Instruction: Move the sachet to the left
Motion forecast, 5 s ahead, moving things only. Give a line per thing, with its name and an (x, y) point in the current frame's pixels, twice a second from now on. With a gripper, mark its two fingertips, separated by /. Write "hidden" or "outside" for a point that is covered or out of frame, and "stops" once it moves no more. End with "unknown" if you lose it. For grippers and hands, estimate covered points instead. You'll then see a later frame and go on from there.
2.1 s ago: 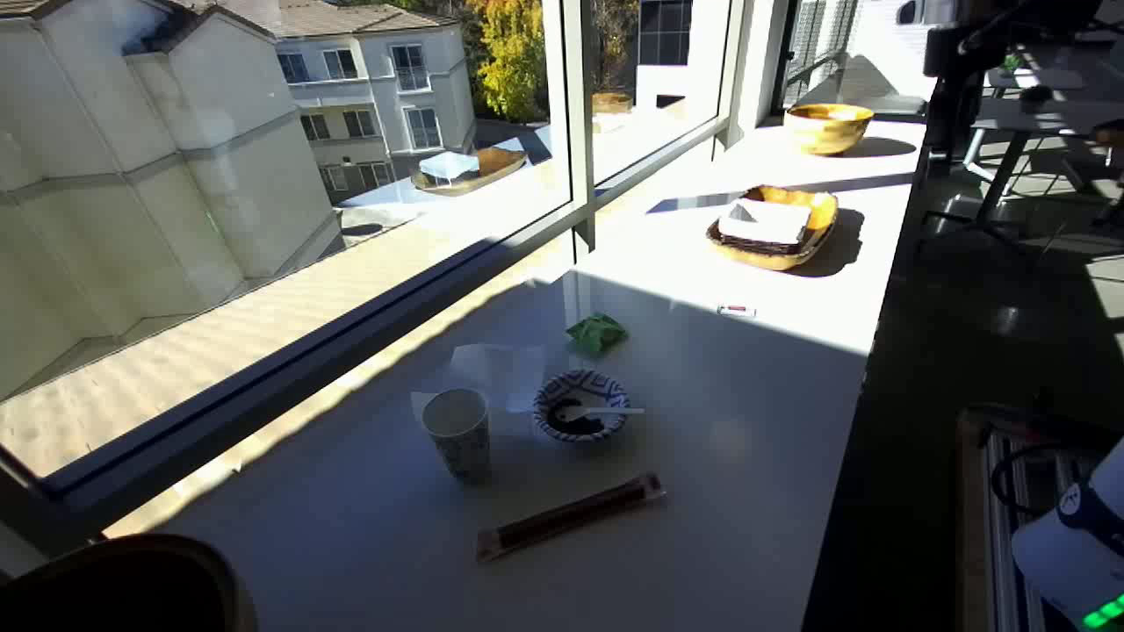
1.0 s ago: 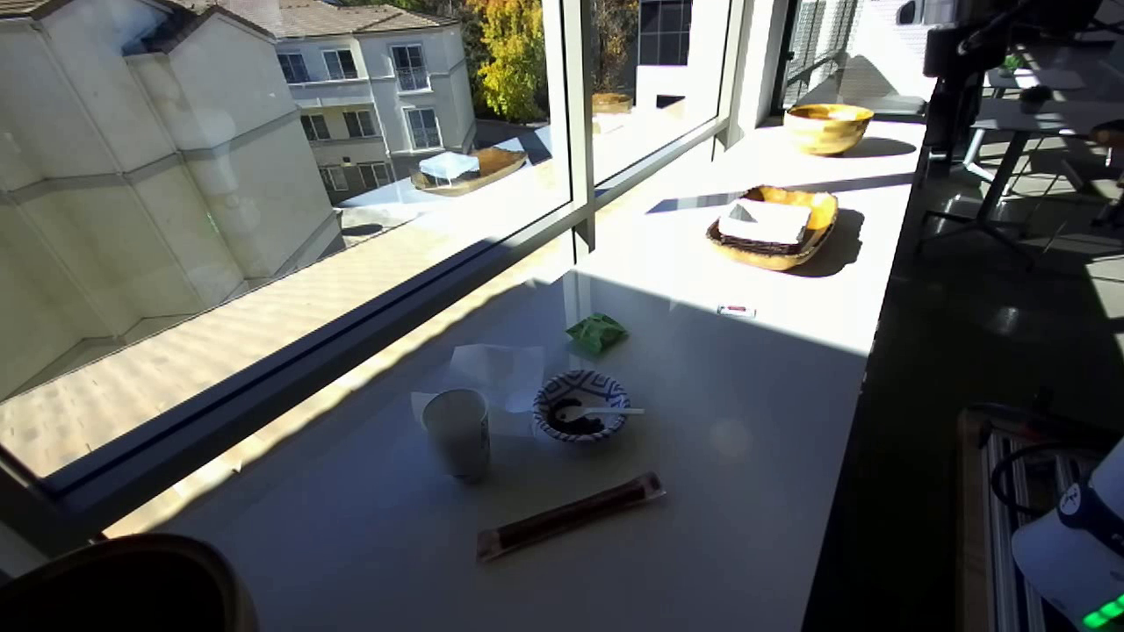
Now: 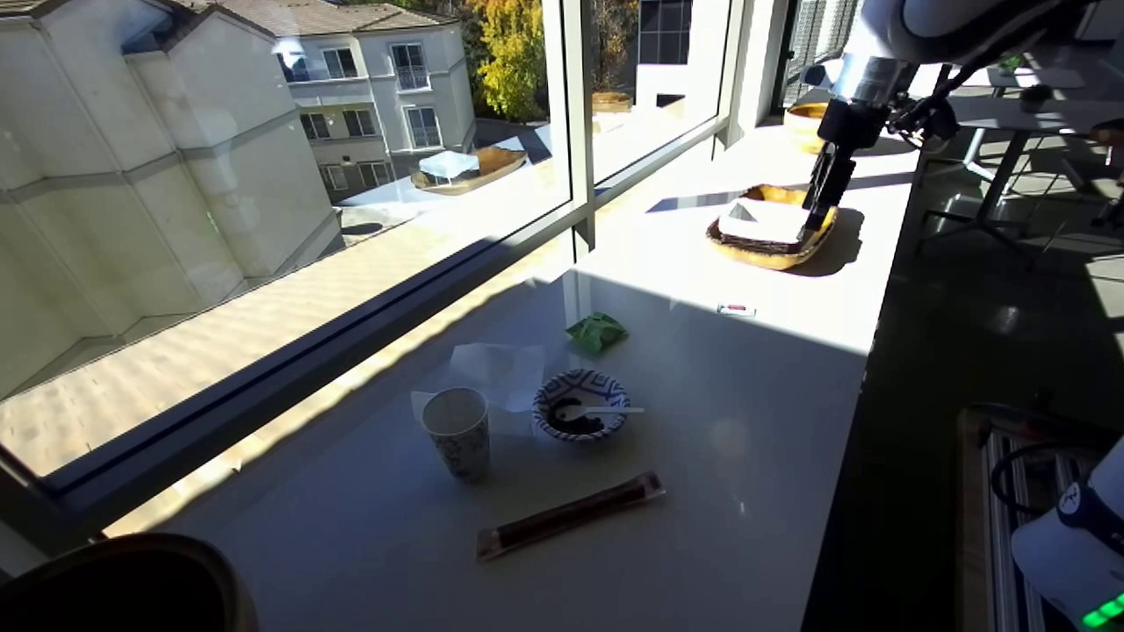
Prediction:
gripper: (808, 211)/(812, 230) (777, 246)/(780, 266) (761, 257)/(761, 281) (754, 261)/(753, 285) (732, 271)/(729, 298) (722, 285)/(722, 309) (719, 296)/(719, 309) (719, 301)/(719, 310) (723, 307)/(723, 316) stops

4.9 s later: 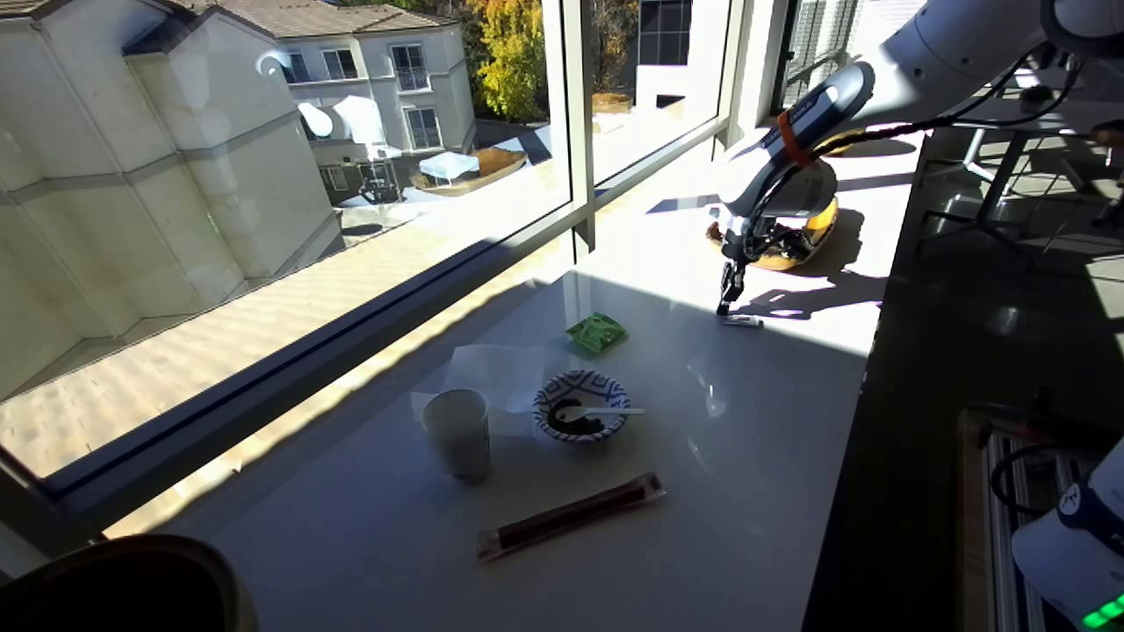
small white sachet: (743, 321) (714, 289) (685, 257) (646, 249) (604, 245) (563, 241) (508, 274) (471, 328) (474, 325) (487, 393) (498, 448)
gripper: (722, 314)/(722, 314) (724, 289)/(724, 289) (684, 240)/(684, 240) (634, 225)/(634, 225) (632, 222)/(633, 223) (560, 214)/(560, 214) (499, 245)/(499, 245) (461, 296)/(462, 296) (464, 294)/(464, 294) (470, 367)/(471, 367) (469, 450)/(470, 450)

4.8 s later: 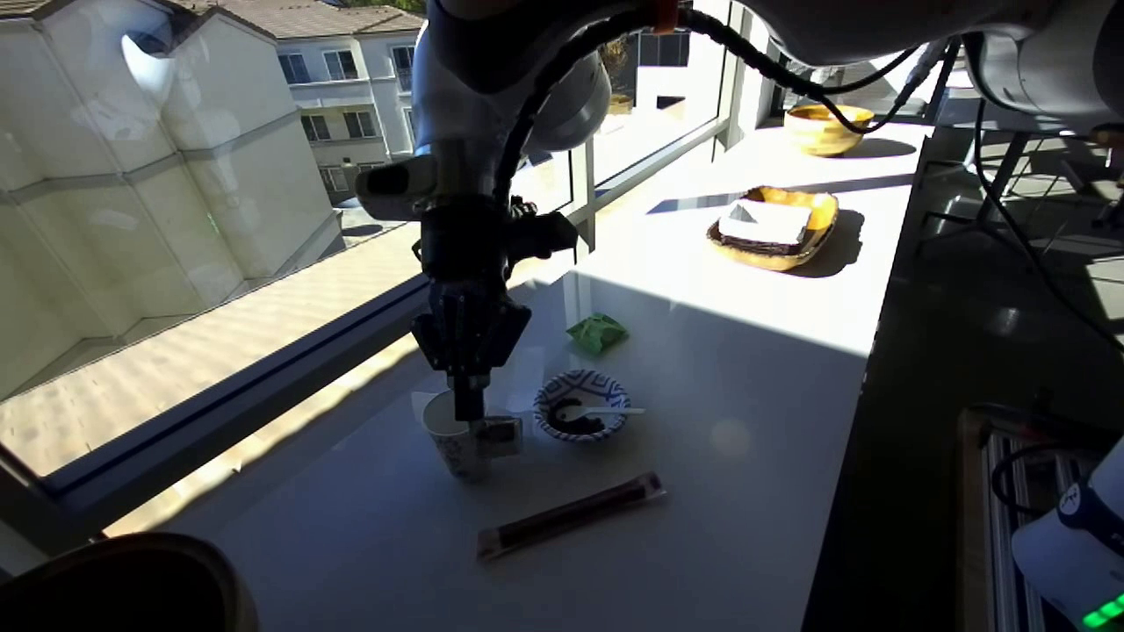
small white sachet: (495, 437) (502, 465) (510, 493) (516, 519) (505, 515) (482, 514) (461, 518) (457, 527) (462, 545) (465, 565) (462, 583)
gripper: (473, 418)/(473, 418) (481, 486)/(482, 486) (489, 510)/(489, 510) (492, 525)/(493, 525) (487, 523)/(488, 524) (468, 522)/(469, 522) (444, 522)/(445, 522) (440, 529)/(441, 529) (448, 548)/(448, 548) (496, 563)/(498, 562) (468, 535)/(501, 535)

